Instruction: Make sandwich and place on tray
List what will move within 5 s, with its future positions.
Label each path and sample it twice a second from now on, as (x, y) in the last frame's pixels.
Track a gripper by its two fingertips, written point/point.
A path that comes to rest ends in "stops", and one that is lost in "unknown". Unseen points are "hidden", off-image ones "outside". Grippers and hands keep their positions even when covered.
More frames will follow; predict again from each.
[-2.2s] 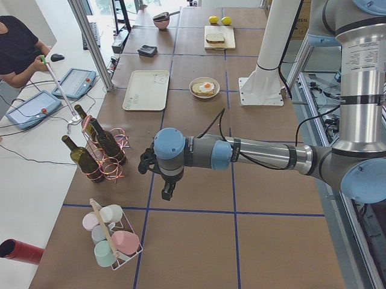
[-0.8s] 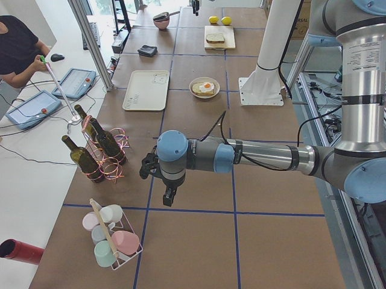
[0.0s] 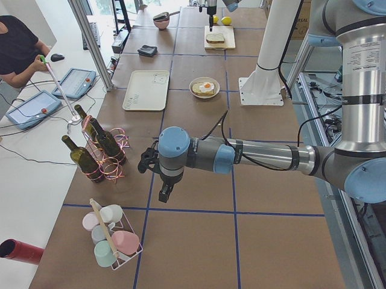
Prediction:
plain bread slice: (215, 39) (215, 39) (215, 39) (215, 39) (215, 40) (210, 41) (206, 54) (203, 68) (203, 76) (203, 84) hidden
robot's left gripper: (166, 198)/(175, 178) (165, 197)/(175, 177) (165, 197)/(175, 177) (165, 198)/(175, 178) (165, 198)/(175, 178) (165, 198)/(174, 178) (165, 197)/(174, 177) (164, 196)/(174, 176) (164, 191)/(174, 172) (166, 174)/(176, 155) (179, 149)/(185, 132)
robot's right gripper: (212, 35)/(211, 31) (214, 39)/(214, 36) (214, 40)/(215, 39) (215, 40)/(215, 40) (215, 39)/(215, 39) (213, 39)/(213, 39) (202, 52)/(202, 52) (207, 75)/(207, 75) (205, 82)/(205, 82) (203, 81)/(204, 81) (201, 74)/(202, 74)

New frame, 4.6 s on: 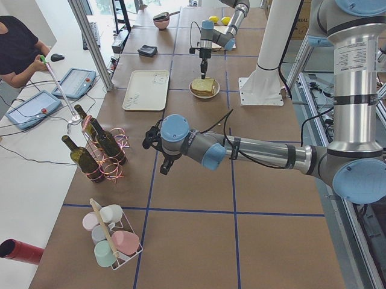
plain bread slice: (203, 85) hidden hidden hidden (203, 85) (199, 82) (195, 77) (189, 73) (163, 78) (148, 80) (149, 80)
round cream plate: (204, 88) (204, 88) (204, 88) (204, 88) (204, 88) (201, 84) (196, 79) (190, 75) (165, 79) (151, 82) (151, 83)
toast with fried egg: (204, 89) hidden hidden hidden hidden hidden hidden hidden hidden (150, 83) (151, 84)
robot's left gripper: (167, 170)/(176, 152) (182, 145)/(186, 129) (195, 118)/(194, 109) (205, 105)/(204, 99) (208, 102)/(207, 97) (207, 101)/(207, 97) (207, 95)/(207, 94) (190, 83)/(190, 82) (165, 86)/(165, 85) (161, 91)/(160, 90) (165, 96)/(160, 88)
robot's right gripper: (203, 81)/(204, 81) (199, 71)/(201, 71) (187, 50)/(190, 49) (184, 38)/(185, 34) (186, 29)/(185, 23) stops

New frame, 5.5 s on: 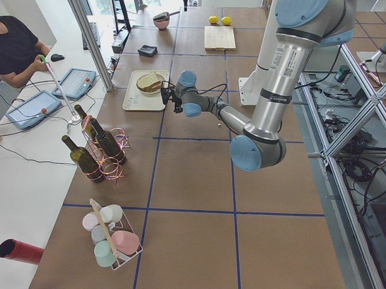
robot's left gripper: (175, 111)/(173, 102) (177, 140)/(179, 131) (179, 174)/(185, 163) (185, 197)/(190, 182) (182, 199)/(190, 177) (183, 200)/(190, 178) (180, 195)/(188, 174) (176, 197)/(185, 176) (172, 198)/(181, 177) (181, 210)/(188, 188) (184, 211)/(190, 189)
robot's right gripper: (187, 15)/(187, 10) (189, 6)/(188, 1) (192, 2)/outside (194, 4)/outside (195, 6)/(194, 2) (200, 7)/(198, 3) (202, 5)/(201, 1) (203, 4)/(203, 0) (200, 6)/(199, 1) stops

